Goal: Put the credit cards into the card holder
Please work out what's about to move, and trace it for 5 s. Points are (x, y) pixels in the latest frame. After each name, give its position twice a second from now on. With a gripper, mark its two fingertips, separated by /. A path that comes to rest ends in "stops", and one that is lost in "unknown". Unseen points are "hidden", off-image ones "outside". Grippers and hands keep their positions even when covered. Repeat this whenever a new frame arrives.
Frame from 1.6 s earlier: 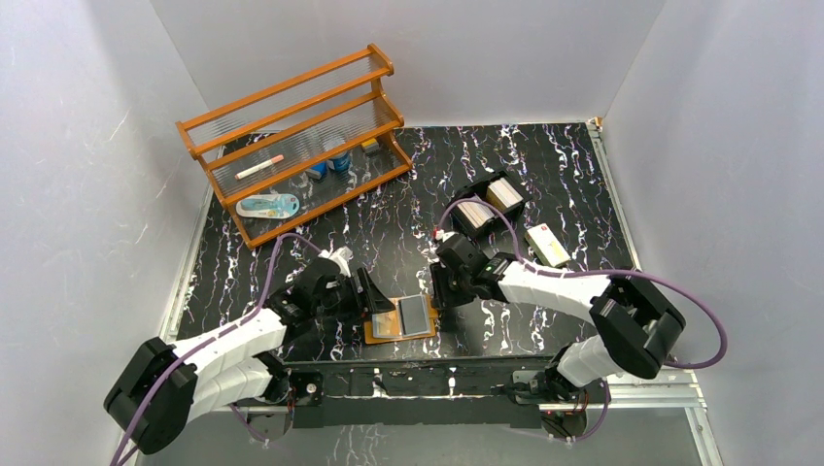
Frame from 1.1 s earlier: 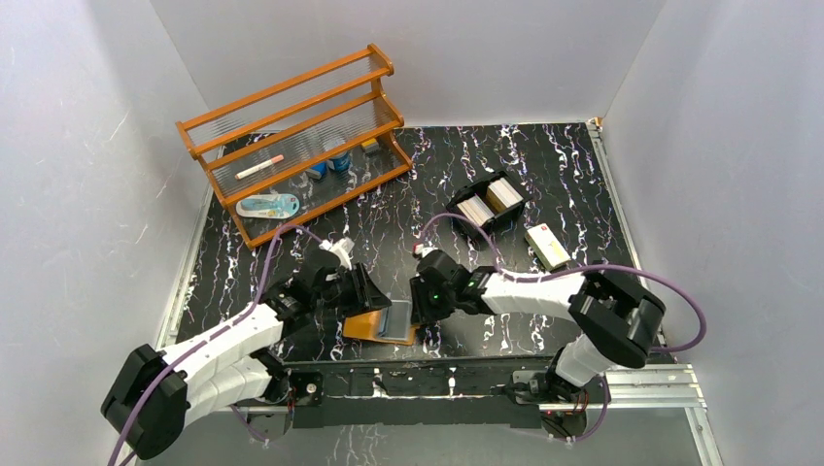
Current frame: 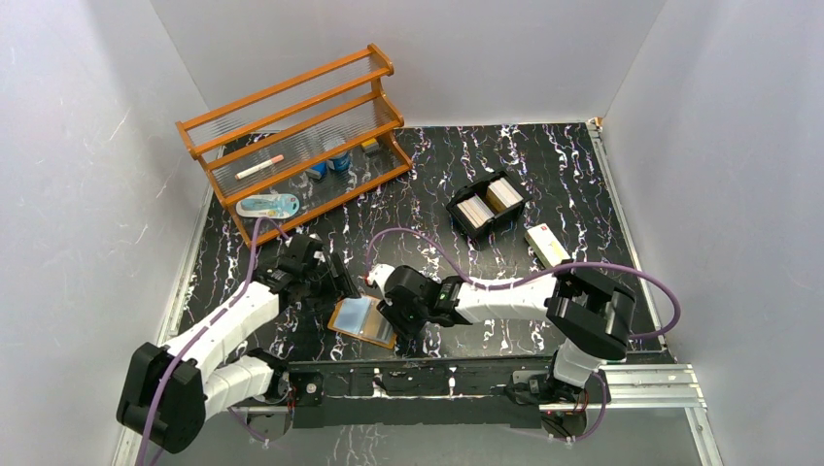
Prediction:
orange card holder: (364, 321) (370, 321) (376, 322) (383, 322) (389, 321) stops
robot's left gripper: (334, 307)/(359, 295) (338, 309)/(365, 297) (337, 305)/(365, 293) (366, 303)/(382, 287) (379, 301)/(385, 290) (373, 311)/(380, 305) (365, 312)/(377, 306) (375, 307)/(382, 303) (383, 309)/(389, 306) stops
robot's right gripper: (396, 330)/(402, 322) (399, 320)/(399, 320) (403, 316)/(403, 316) (404, 318)/(404, 318) (400, 314)/(400, 314) (397, 311)/(397, 311) (397, 317)/(397, 317) (396, 318)/(396, 318) (398, 317)/(398, 316) (406, 326)/(406, 318) (407, 320)/(408, 313)

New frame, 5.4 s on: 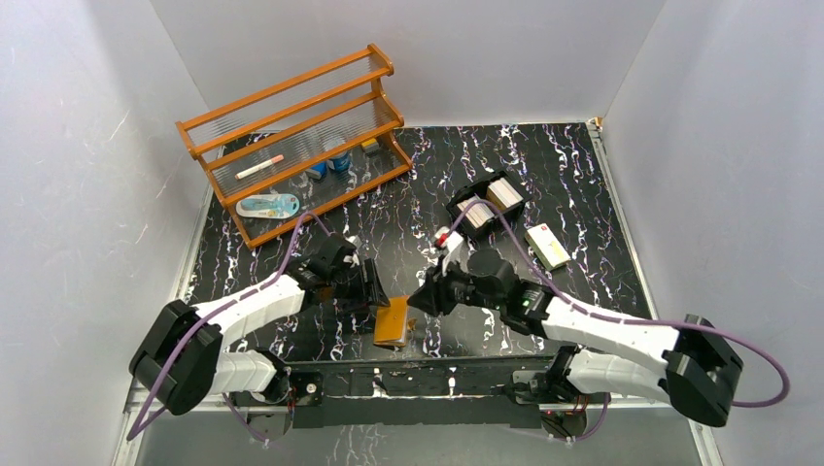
robot's left gripper: (369, 310)/(388, 304) (385, 308)/(396, 306) (385, 314)/(395, 312) (386, 314)/(395, 312) (385, 314)/(394, 312) (385, 314)/(393, 312) (371, 316)/(387, 311) (378, 322)/(389, 318) stops
robot's right gripper: (408, 300)/(414, 293) (420, 304)/(428, 308) (420, 312)/(427, 319) (417, 315)/(421, 318) (412, 317)/(412, 317) (410, 317)/(410, 317) (406, 319)/(406, 319) (403, 314)/(403, 314) (403, 312)/(403, 312) (402, 311)/(402, 311) (406, 303)/(415, 305)

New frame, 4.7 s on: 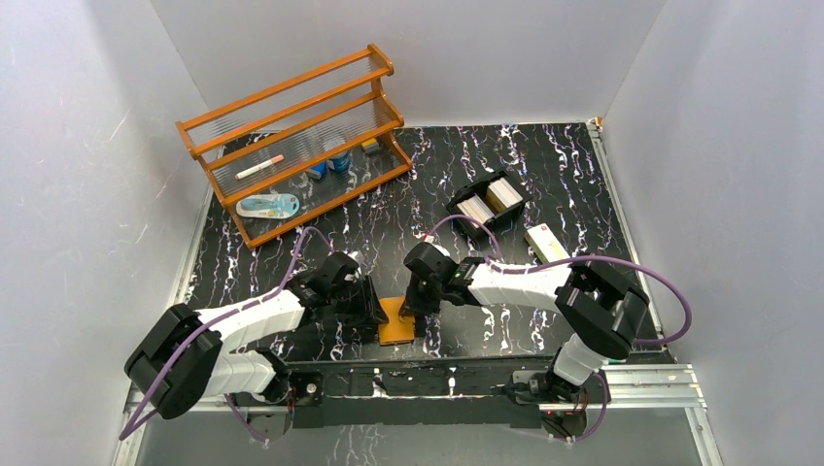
robot's left gripper: (379, 322)/(387, 320) (378, 323)/(388, 320) (380, 310)/(390, 307) (378, 313)/(387, 310) (379, 313)/(389, 310) (383, 313)/(391, 310) (383, 313)/(391, 310) (379, 316)/(390, 312) (363, 276)/(396, 268) (339, 243)/(374, 240) (325, 251)/(360, 249)
robot's right gripper: (402, 311)/(402, 311) (407, 302)/(415, 303) (405, 308)/(407, 308) (403, 313)/(405, 313) (404, 316)/(407, 316) (404, 317)/(406, 317) (404, 317)/(405, 317) (404, 317)/(405, 317) (400, 276)/(428, 278) (441, 242)/(476, 243) (446, 247)/(481, 248)

